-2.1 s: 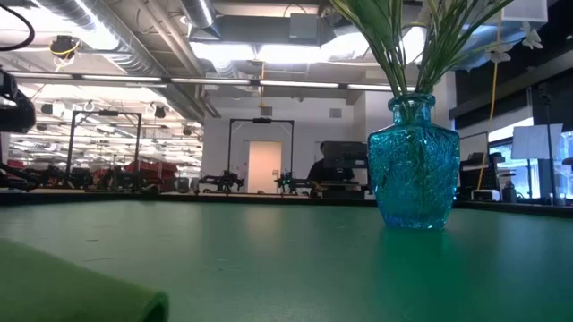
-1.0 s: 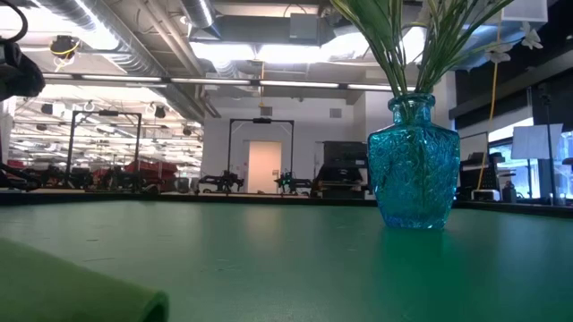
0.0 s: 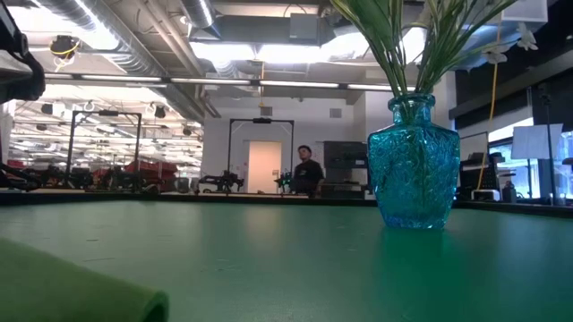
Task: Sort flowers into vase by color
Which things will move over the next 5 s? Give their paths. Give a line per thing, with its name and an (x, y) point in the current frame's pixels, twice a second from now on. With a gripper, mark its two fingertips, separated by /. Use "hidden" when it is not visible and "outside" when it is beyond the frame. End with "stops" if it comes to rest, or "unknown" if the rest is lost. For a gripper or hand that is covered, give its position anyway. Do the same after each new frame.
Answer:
robot's right gripper: outside outside outside outside outside outside/(122, 64) outside/(13, 236) outside outside outside outside

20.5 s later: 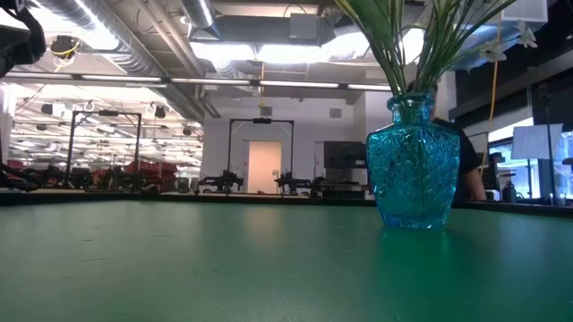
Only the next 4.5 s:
robot's right gripper: outside outside outside outside/(198, 7) outside/(201, 6) outside/(202, 7) outside/(204, 9) outside outside outside

